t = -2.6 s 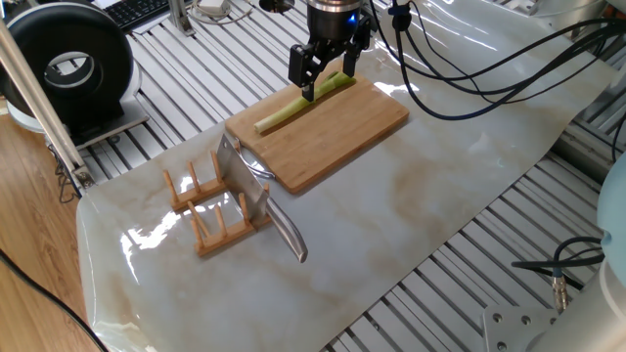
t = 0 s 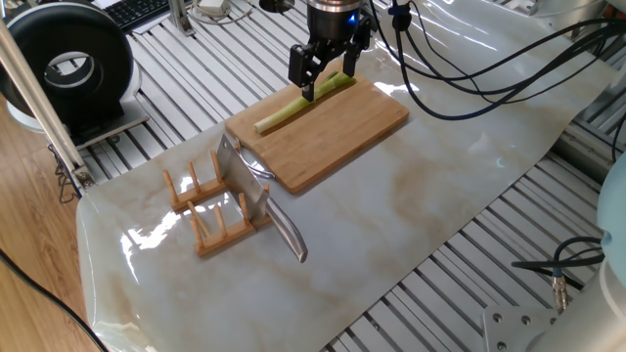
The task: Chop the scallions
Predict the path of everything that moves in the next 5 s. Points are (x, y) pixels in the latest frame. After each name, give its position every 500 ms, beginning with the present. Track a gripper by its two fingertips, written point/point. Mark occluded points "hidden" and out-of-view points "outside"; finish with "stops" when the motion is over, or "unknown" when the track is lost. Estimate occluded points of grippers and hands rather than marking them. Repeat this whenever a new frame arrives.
gripper: (310, 99)/(347, 77) (310, 99)/(347, 77) (310, 99)/(347, 77) (327, 101)/(327, 101) (317, 112)/(318, 111) (316, 114)/(316, 113) (310, 110)/(311, 110) (314, 106)/(315, 106) (323, 103)/(324, 103) (323, 104)/(324, 104) (320, 110)/(320, 110)

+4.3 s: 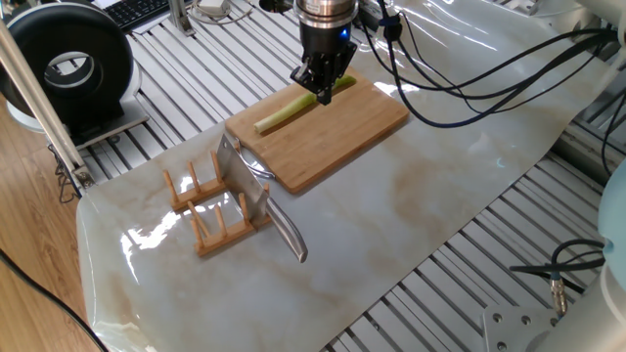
gripper: (325, 103)/(325, 103) (320, 108)/(321, 108) (318, 114)/(319, 113) (316, 116)/(317, 116) (313, 116)/(314, 116) (315, 116)/(316, 116) (304, 120)/(313, 116) (264, 123)/(279, 118) (251, 136)/(267, 133) (248, 148)/(266, 146) (247, 160)/(264, 157)

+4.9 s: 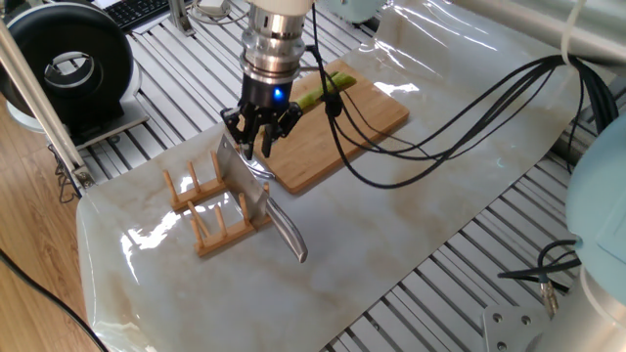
gripper: (248, 156)/(266, 154) (246, 167)/(263, 164) (244, 174)/(261, 170) (245, 178)/(261, 173) (243, 181)/(259, 176) (242, 182)/(257, 178) (240, 183)/(254, 179) (241, 180)/(254, 177) (239, 182)/(251, 180) (241, 185)/(252, 183) (243, 186)/(253, 184)

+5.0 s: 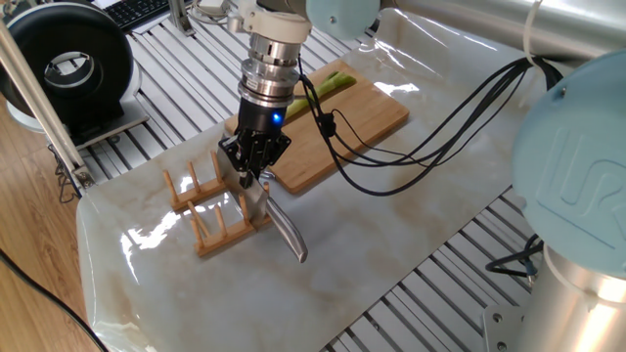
steel cleaver: (255, 194) (255, 194) (255, 194) (255, 194) (255, 194) (255, 194) (255, 195) (255, 195) (256, 191) (256, 184) (257, 158)
gripper: (243, 186)/(253, 184) (243, 187)/(253, 185) (240, 185)/(250, 184) (239, 187)/(249, 186) (242, 189)/(251, 187) (243, 190)/(251, 189) (242, 191)/(250, 190) (243, 191)/(250, 190) (249, 191)/(249, 191) (248, 179)/(248, 179) (248, 156)/(249, 155)

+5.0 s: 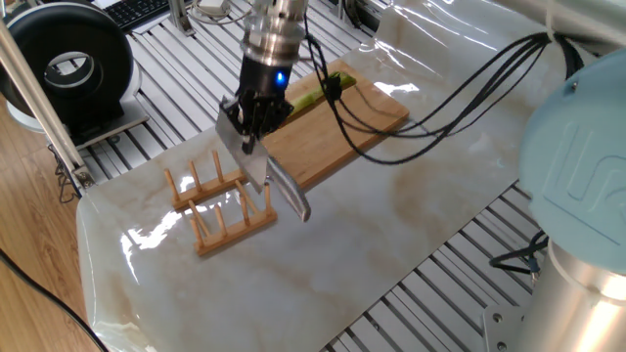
steel cleaver: (257, 158) (256, 137) (276, 121) (287, 110) (296, 119) (297, 120) (295, 120) (290, 116) (281, 107) (279, 100) (275, 94)
gripper: (248, 151)/(249, 151) (249, 129)/(249, 129) (270, 114)/(270, 114) (282, 110)/(282, 110) (292, 118)/(293, 118) (290, 122)/(290, 122) (294, 126)/(295, 126) (280, 109)/(281, 109) (275, 107)/(275, 106) (270, 98)/(271, 98) (269, 91)/(269, 91)

